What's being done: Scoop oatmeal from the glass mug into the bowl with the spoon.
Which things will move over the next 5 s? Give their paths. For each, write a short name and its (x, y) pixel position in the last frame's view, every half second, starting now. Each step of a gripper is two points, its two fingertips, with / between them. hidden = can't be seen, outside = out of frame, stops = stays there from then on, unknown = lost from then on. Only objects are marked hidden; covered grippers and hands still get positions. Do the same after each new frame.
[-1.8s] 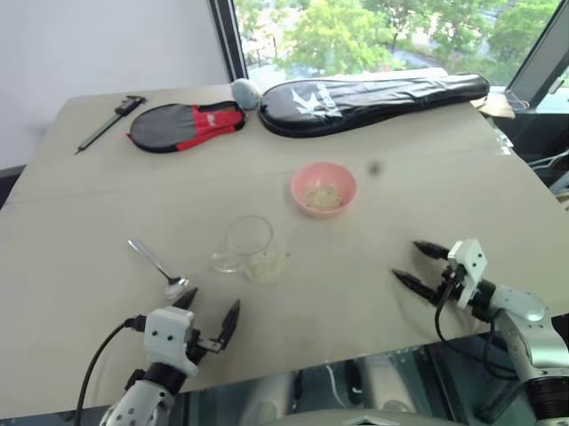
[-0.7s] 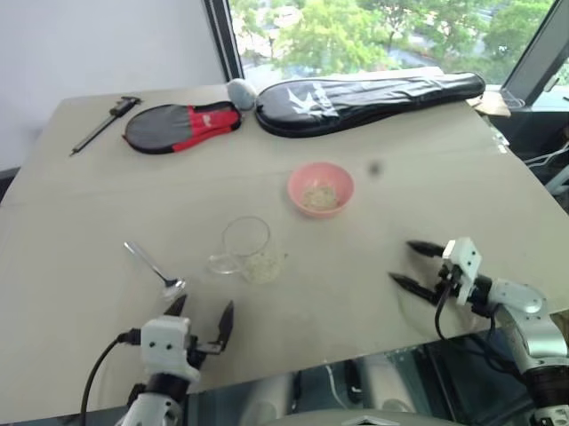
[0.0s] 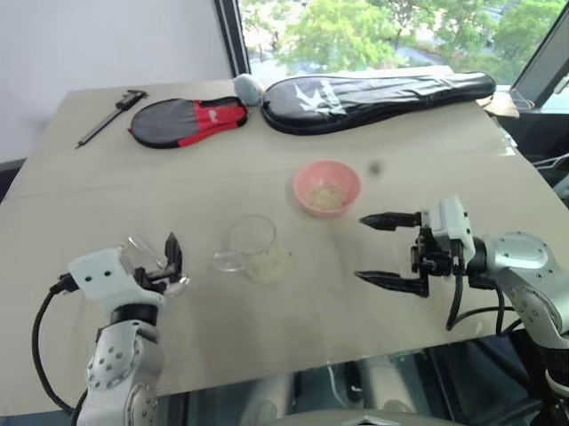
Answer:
metal spoon: (162, 270) (171, 263) (145, 239) (120, 216) (203, 194) (255, 224) (269, 236) (273, 230) (277, 225) (313, 192) (339, 174)
left gripper: (119, 247)/(172, 232) (153, 268)/(182, 260) (139, 243)/(157, 237) (124, 218)/(132, 215) (212, 196)/(218, 198) (265, 227)/(269, 232) (271, 234)/(277, 241) (261, 213)/(269, 226) (252, 193)/(261, 210) (197, 206)/(215, 218) (183, 245)/(209, 254)
right gripper: (359, 220)/(354, 273) (358, 211)/(351, 263) (356, 200)/(346, 250) (354, 188)/(340, 238) (323, 153)/(313, 188) (283, 161)/(280, 193) (266, 170)/(263, 200) (275, 168)/(273, 185) (284, 165)/(282, 169) (335, 132)/(333, 136) (369, 120)/(367, 124)

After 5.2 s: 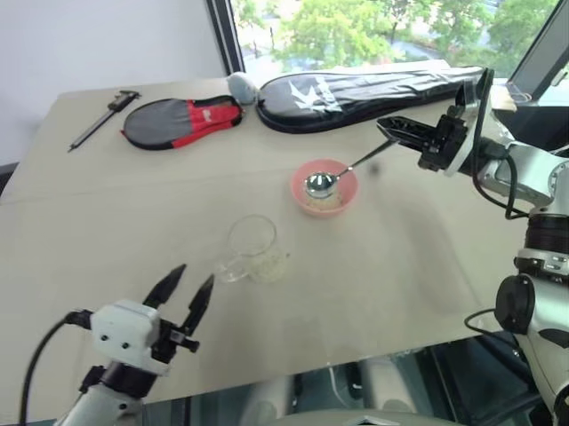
metal spoon: (347, 170) (349, 175) (349, 178) (341, 172) (308, 171) (304, 188) (296, 194) (313, 166) (317, 157) (320, 154) (333, 143)
glass mug: (252, 250) (252, 250) (246, 253) (249, 247) (284, 199) (291, 195) (284, 201) (286, 193) (283, 187) (282, 181) (280, 179)
left gripper: (186, 264)/(214, 273) (208, 256)/(233, 264) (212, 235)/(221, 242) (221, 217)/(228, 219) (266, 164)/(270, 169) (276, 160)/(281, 164) (274, 163)/(277, 168) (270, 154)/(275, 159) (265, 151)/(269, 154) (262, 144)/(268, 147) (260, 143)/(265, 146)
right gripper: (378, 120)/(376, 123) (379, 127)/(377, 130) (379, 130)/(377, 134) (371, 122)/(369, 126) (320, 122)/(318, 125) (300, 154)/(297, 158) (302, 148)/(300, 152) (328, 118)/(326, 122) (340, 103)/(339, 106) (352, 110)/(350, 114) (365, 102)/(364, 106)

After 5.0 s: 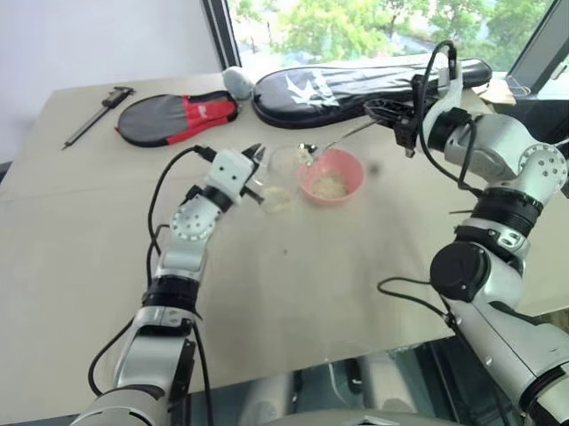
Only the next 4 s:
metal spoon: (333, 143) (343, 149) (346, 152) (338, 148) (319, 131) (297, 158) (276, 184) (268, 195) (268, 195)
glass mug: (280, 179) (265, 179) (255, 181) (253, 186) (255, 189) (258, 190) (262, 191) stops
left gripper: (260, 143)/(265, 146) (242, 144)/(247, 148) (227, 150)/(233, 153) (224, 160)/(230, 164) (225, 165)/(232, 169) (224, 166)/(238, 173) (224, 167)/(243, 177) (213, 187)/(235, 197) (204, 217)/(228, 225)
right gripper: (365, 102)/(364, 106) (374, 108)/(373, 112) (367, 111)/(365, 115) (350, 106)/(348, 110) (342, 74)/(334, 78) (329, 76)/(309, 83) (317, 78)/(285, 88) (348, 110)/(315, 121) (401, 157)/(373, 168)

